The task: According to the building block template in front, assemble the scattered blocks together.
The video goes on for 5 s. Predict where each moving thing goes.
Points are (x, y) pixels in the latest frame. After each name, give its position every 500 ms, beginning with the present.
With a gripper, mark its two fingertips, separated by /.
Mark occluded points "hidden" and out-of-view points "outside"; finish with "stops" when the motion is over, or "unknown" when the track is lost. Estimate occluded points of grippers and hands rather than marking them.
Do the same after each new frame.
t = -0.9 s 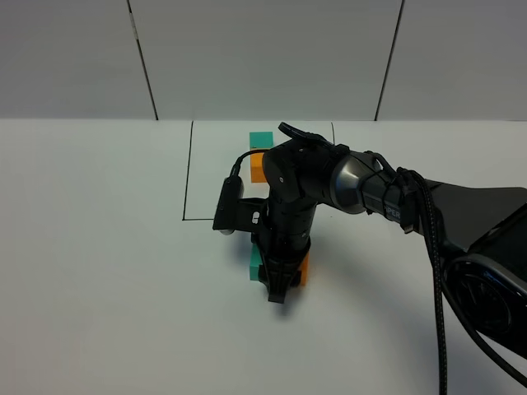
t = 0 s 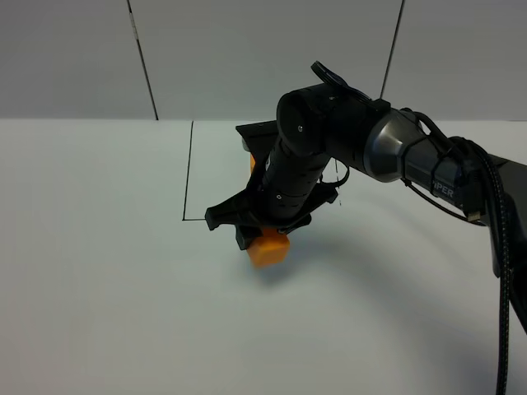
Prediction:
orange block: (268, 246) (278, 251) (277, 268) (272, 277) (273, 272) (271, 270) stops
black robot gripper: (246, 246)/(285, 232) (258, 248)/(296, 245) (258, 263)/(294, 264) (254, 272)/(290, 273) (255, 268)/(290, 268) (253, 266)/(288, 267) (251, 265)/(287, 266) (251, 265)/(286, 266) (248, 266)/(286, 267) (237, 272)/(291, 272) (225, 265)/(303, 261)

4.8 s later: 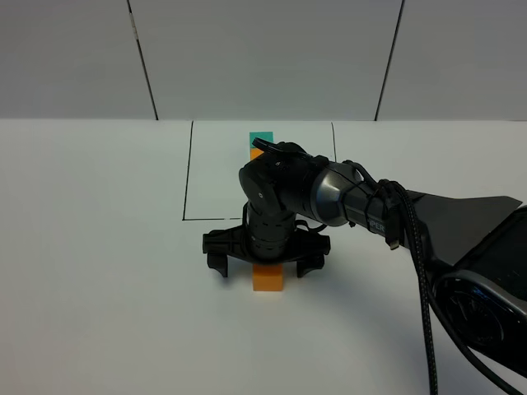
black robot gripper: (224, 276)/(301, 275) (227, 242)/(307, 233) (246, 218)/(329, 198) (314, 212)/(382, 189) (406, 212)/(448, 195) (499, 212)/(514, 200) outside outside outside outside outside

